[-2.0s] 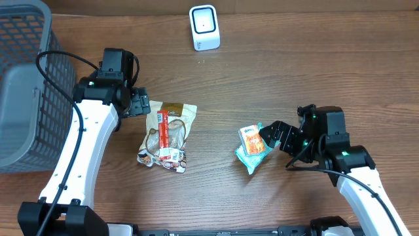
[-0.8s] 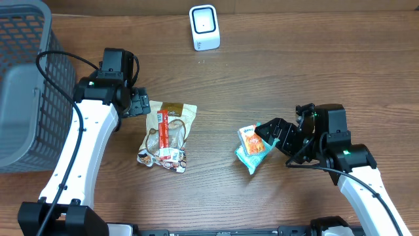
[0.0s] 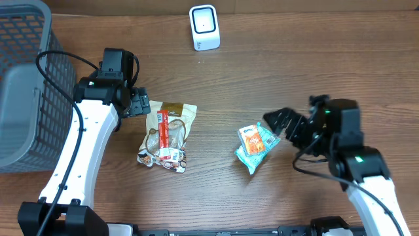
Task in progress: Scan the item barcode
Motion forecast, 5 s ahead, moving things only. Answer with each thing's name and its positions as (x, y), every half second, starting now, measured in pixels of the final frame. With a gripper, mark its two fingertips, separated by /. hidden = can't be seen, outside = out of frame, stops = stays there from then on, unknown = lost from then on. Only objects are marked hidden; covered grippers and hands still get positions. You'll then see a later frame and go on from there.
small orange packet: (251, 140) (251, 140) (250, 141) (243, 145) (243, 145) (234, 146) (219, 149) (205, 152) (199, 153) stops
teal packet: (257, 147) (257, 147) (256, 148) (250, 148) (250, 148) (246, 150) (240, 153) (234, 156) stops
robot's right gripper: (265, 117)/(285, 130) (293, 141)/(293, 141) (274, 140)/(274, 140) (249, 135)/(251, 137) (273, 132)/(275, 133) (259, 149)/(262, 150) (240, 149)/(246, 150) (241, 126)/(274, 133) (239, 146)/(272, 149) (241, 149)/(273, 153) (244, 151)/(270, 155)

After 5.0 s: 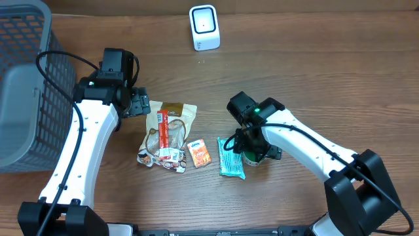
jar with green lid: (254, 153) (263, 146) (269, 133) (272, 127) stops
robot's right gripper: (244, 151)/(270, 155) (256, 145)/(278, 144) (259, 128)/(289, 120) (262, 126)/(293, 127) (269, 124)/(288, 126) (262, 125)/(293, 124) (261, 115)/(293, 116) (261, 123)/(291, 124) (262, 125)/(292, 125) (261, 125)/(291, 126) (265, 126)/(288, 127)

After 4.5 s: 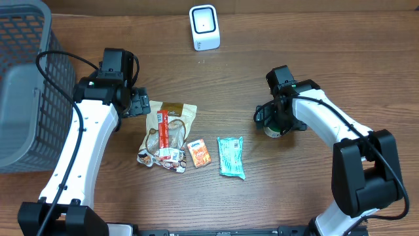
jar with green lid: (274, 125) (275, 125) (275, 125) (275, 125) (275, 125) (275, 125) (275, 125) (275, 118) (276, 84) (256, 47) (218, 15)
robot's right gripper: (261, 125)/(291, 126) (265, 126)/(288, 127) (267, 128)/(286, 129) (265, 128)/(287, 126) (264, 125)/(287, 126) (265, 125)/(286, 126) (265, 126)/(287, 127) (266, 127)/(285, 127) (262, 86)/(284, 88) (247, 46)/(269, 46) (207, 15)/(227, 13)

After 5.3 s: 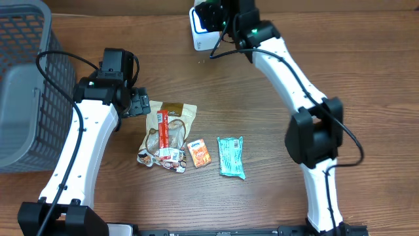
jar with green lid: (206, 5) (206, 2) (206, 2) (207, 5) (207, 5) (255, 7) (324, 66) (345, 105) (353, 98) (366, 77) (369, 71)
robot's right gripper: (199, 11)/(217, 9) (198, 5)/(215, 3) (200, 4)/(217, 4) (201, 11)/(218, 10) (200, 11)/(217, 10) outside/(266, 1) (328, 70)/(347, 79) (339, 102)/(355, 113) (353, 83)/(374, 97) (358, 76)/(378, 91) (352, 75)/(372, 90)

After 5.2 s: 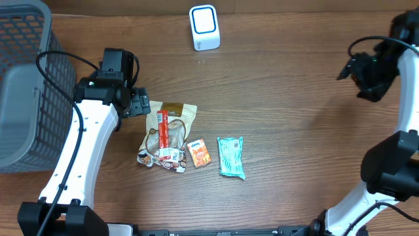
teal packet: (231, 157) (231, 157) (231, 157) (235, 153) (236, 139) (237, 138) (237, 138) (237, 137) (239, 134) (241, 131) (241, 120)
robot's right gripper: (335, 80)/(354, 95) (248, 125)/(270, 126) (219, 170)/(241, 164) (237, 172)/(260, 162) (272, 138)/(299, 132) (257, 130)/(282, 134) (248, 126)/(264, 127) (247, 131)/(262, 131) (245, 138)/(256, 137) (249, 139)/(251, 139) (254, 113)/(256, 113)

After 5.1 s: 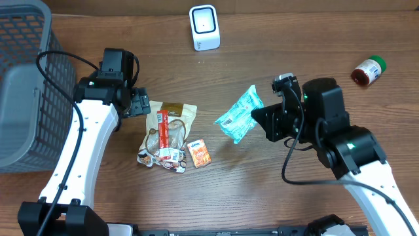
teal packet: (240, 115) (238, 117) (234, 67) hidden hidden hidden (204, 14) (204, 18) (226, 34) (282, 66) (337, 99)
robot's right gripper: (254, 114)/(256, 113) (251, 115)/(252, 115) (249, 63)/(250, 62) (218, 18)/(220, 18) (208, 4)/(209, 3) (207, 8)/(208, 7) (206, 22)/(207, 21) (203, 26)/(204, 25) (217, 15)/(217, 14) (312, 55)/(314, 55) (367, 85)/(372, 89)

